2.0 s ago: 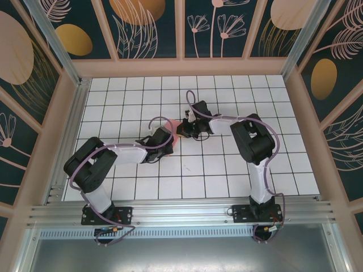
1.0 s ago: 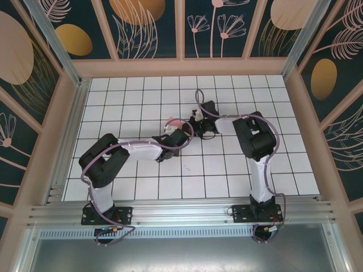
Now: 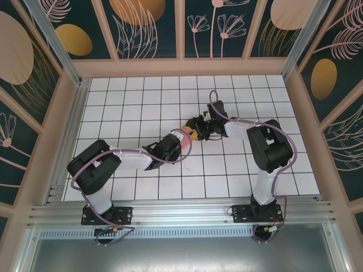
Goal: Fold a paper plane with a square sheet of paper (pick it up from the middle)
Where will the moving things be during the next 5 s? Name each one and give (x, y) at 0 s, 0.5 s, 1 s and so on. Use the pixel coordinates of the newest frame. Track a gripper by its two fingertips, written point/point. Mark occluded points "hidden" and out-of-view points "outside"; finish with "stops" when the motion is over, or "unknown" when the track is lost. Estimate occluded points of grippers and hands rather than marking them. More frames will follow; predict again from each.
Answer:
robot's left gripper: (174, 148)/(174, 148) (173, 148)/(173, 148) (172, 148)/(172, 148) (172, 148)/(172, 148) (169, 146)/(174, 149) (165, 145)/(174, 148) (173, 151)/(175, 150) (173, 154)/(174, 154) stops
robot's right gripper: (185, 127)/(190, 134) (179, 127)/(184, 134) (178, 132)/(183, 138) (178, 134)/(180, 136) (180, 137)/(180, 137) (182, 140)/(182, 140) (181, 134)/(181, 134) (181, 134)/(181, 134) (182, 134)/(182, 134) (186, 139)/(186, 139) (188, 140)/(188, 140)

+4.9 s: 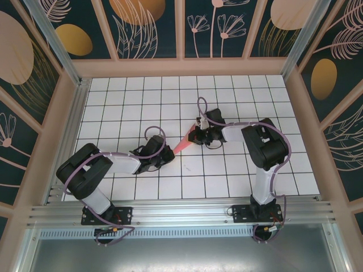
pink folded paper: (188, 138) (189, 139) (189, 139) (191, 138) (191, 138) (191, 138) (191, 138) (191, 137) (193, 136) (200, 137) (199, 136)
robot's left gripper: (172, 155)/(172, 155) (172, 155)/(173, 155) (170, 154)/(173, 153) (175, 146)/(178, 146) (179, 148)/(181, 147) (180, 149)/(181, 149) (180, 149)/(181, 149) (180, 149)/(182, 149) (181, 148)/(182, 148) stops
robot's right gripper: (188, 140)/(188, 140) (189, 141)/(190, 141) (190, 141)/(191, 141) (191, 140)/(192, 140) (192, 140)/(192, 140) (192, 140)/(192, 140) (192, 139)/(192, 140) (192, 139)/(192, 139) (191, 135)/(191, 135) (196, 136)/(198, 137) (193, 133)/(197, 135)

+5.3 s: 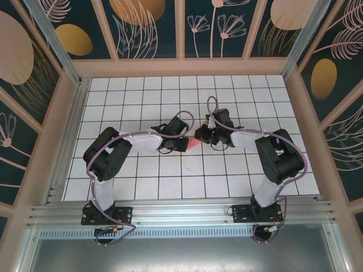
robot's left gripper: (183, 146)/(184, 147) (183, 146)/(185, 147) (183, 147)/(185, 147) (181, 146)/(184, 147) (183, 143)/(185, 143) (184, 149)/(185, 149) (181, 153)/(181, 153) (186, 142)/(186, 142) (184, 147)/(184, 147) (175, 156)/(175, 156) (182, 142)/(183, 142)

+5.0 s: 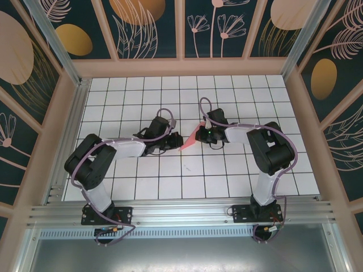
robot's right gripper: (197, 138)/(197, 138) (197, 138)/(197, 138) (197, 138)/(198, 138) (198, 132)/(199, 133) (196, 131)/(199, 132) (195, 131)/(196, 131) (188, 140)/(189, 141) (193, 135)/(194, 135) (205, 128)/(206, 128) (202, 125)/(202, 125) (193, 125)/(194, 125)

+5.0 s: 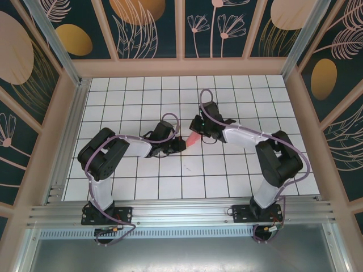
robot's right gripper: (193, 125)/(193, 125) (188, 137)/(188, 137) (188, 139)/(188, 140) (194, 135)/(194, 135) (203, 126)/(203, 126) (200, 115)/(200, 115) (189, 135)/(190, 135) (189, 134)/(189, 134) (197, 127)/(197, 127) (213, 113)/(213, 113) (192, 130)/(192, 131)

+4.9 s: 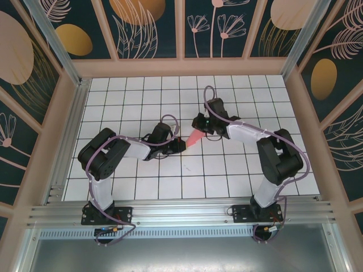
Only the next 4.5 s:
pink folded paper: (198, 133) (198, 133) (198, 133) (206, 123) (205, 126) (198, 136) (191, 147) (190, 149) stops
robot's left gripper: (185, 148)/(186, 148) (185, 148)/(186, 148) (185, 148)/(185, 148) (185, 148)/(185, 148) (182, 151)/(182, 151) (176, 145)/(180, 143) (186, 147)/(186, 147) (181, 158)/(181, 158) (184, 155)/(184, 155) (184, 157)/(184, 157)
robot's right gripper: (194, 124)/(194, 124) (185, 141)/(185, 141) (192, 135)/(192, 135) (199, 120)/(199, 120) (208, 113)/(208, 113) (200, 124)/(201, 124) (186, 149)/(187, 149) stops

